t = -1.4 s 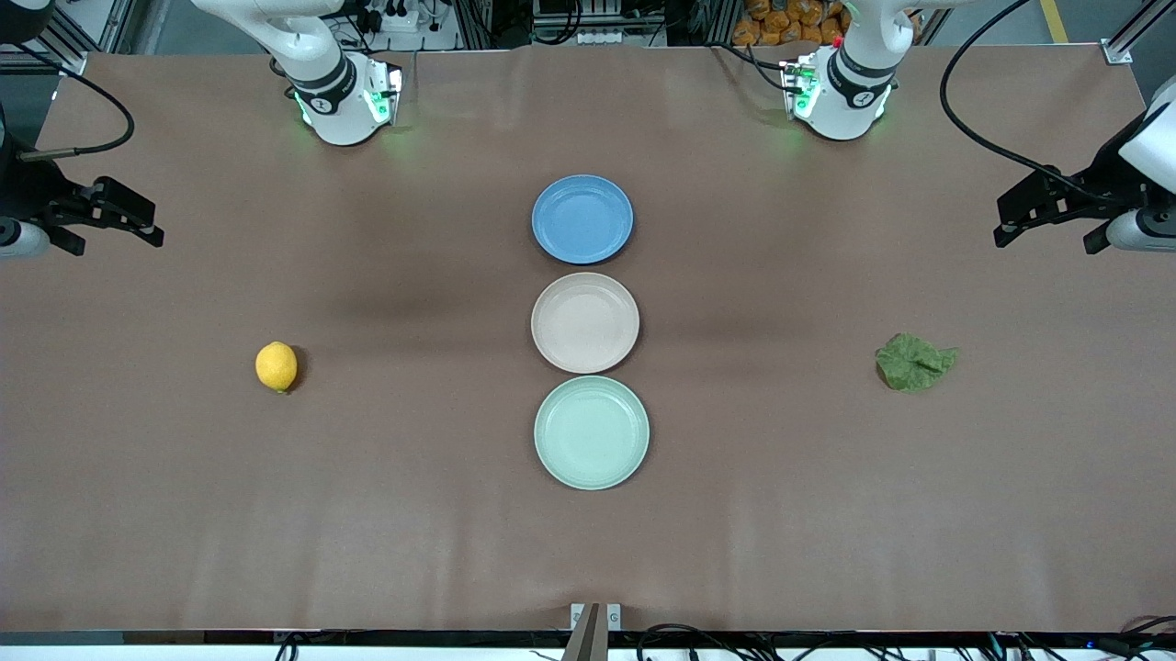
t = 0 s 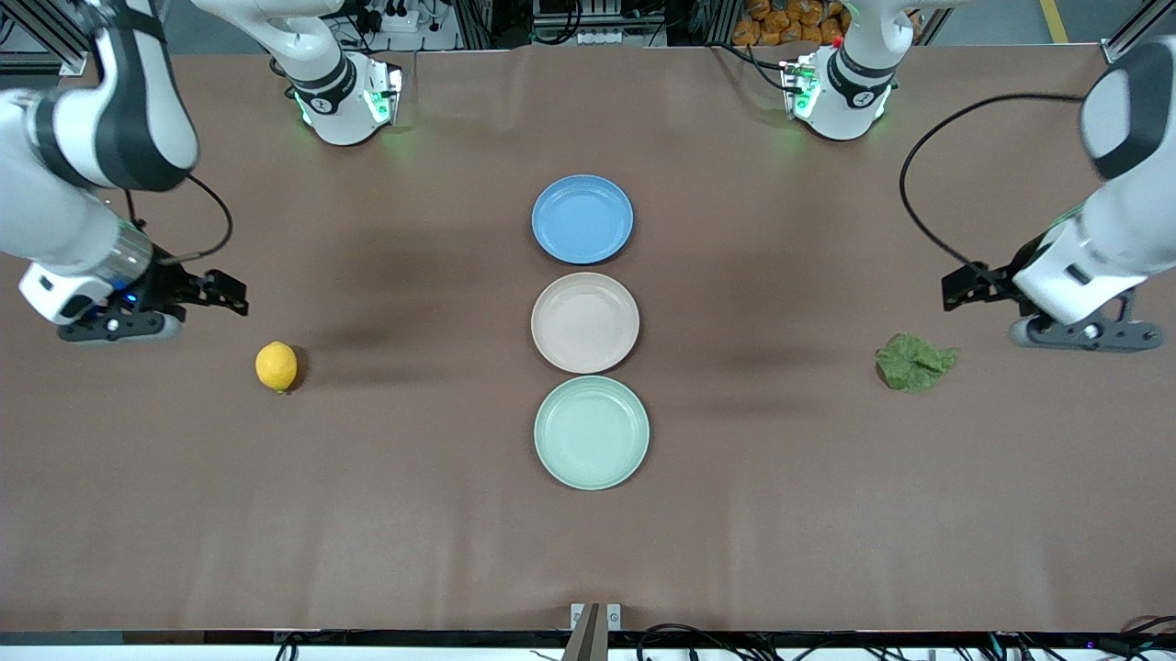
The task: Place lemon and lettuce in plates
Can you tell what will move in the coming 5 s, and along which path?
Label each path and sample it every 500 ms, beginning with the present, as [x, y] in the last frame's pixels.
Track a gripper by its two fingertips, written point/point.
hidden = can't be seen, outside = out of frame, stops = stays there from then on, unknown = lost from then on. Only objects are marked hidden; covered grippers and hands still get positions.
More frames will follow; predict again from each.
yellow lemon: [276, 365] [276, 368] [276, 370] [275, 373] [273, 374] [298, 365] [358, 346] [460, 310] [525, 301] [563, 317] [572, 332]
green lettuce leaf: [915, 362] [913, 363] [910, 364] [907, 366] [903, 367] [906, 373] [897, 393] [833, 417] [709, 412] [642, 429] [627, 435]
robot's left gripper: [949, 305]/[1018, 309] [932, 323]/[992, 330] [907, 325]/[961, 337] [901, 342]/[950, 354] [895, 347]/[941, 357] [915, 359]/[931, 362] [909, 380]/[911, 381] [838, 402]/[840, 402] [698, 391]/[700, 390] [640, 416]/[642, 415] [628, 418]/[629, 418]
robot's right gripper: [185, 315]/[243, 309] [215, 352]/[269, 347] [233, 372]/[282, 369] [245, 368]/[292, 366] [256, 367]/[291, 366] [267, 363]/[303, 363] [347, 333]/[384, 340] [449, 295]/[484, 307] [515, 283]/[549, 298] [550, 305]/[581, 322] [556, 320]/[587, 336]

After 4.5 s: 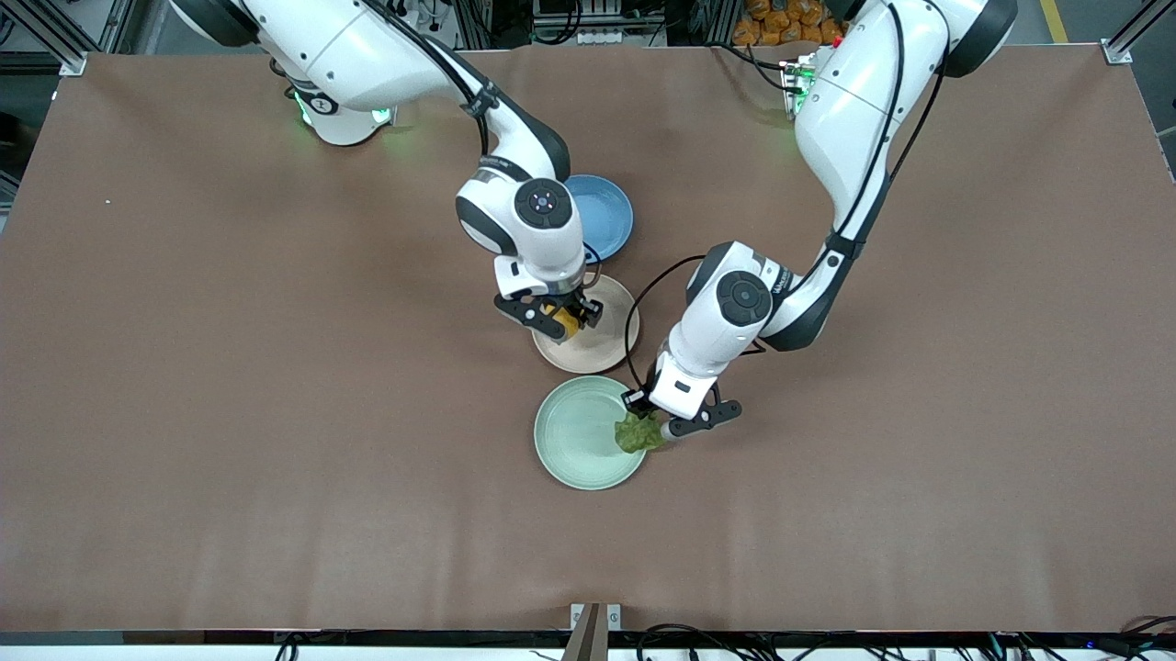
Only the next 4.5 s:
green lettuce leaf: [638, 432] [626, 435] [614, 450] stops
robot's left gripper: [639, 416]/[641, 415] [627, 418]/[628, 418] [616, 426]/[647, 419] [625, 433]/[672, 420] [687, 438]/[737, 425] [744, 415]/[798, 403] [789, 377]/[846, 366] [862, 332]/[924, 329] [915, 284]/[985, 283] [941, 244]/[1017, 246]
robot's right gripper: [551, 308]/[582, 324] [556, 320]/[588, 337] [550, 324]/[592, 346] [519, 334]/[565, 355] [465, 333]/[517, 352] [369, 319]/[427, 334] [229, 291]/[295, 298] [138, 283]/[207, 280] [87, 266]/[158, 261] [85, 254]/[154, 250]

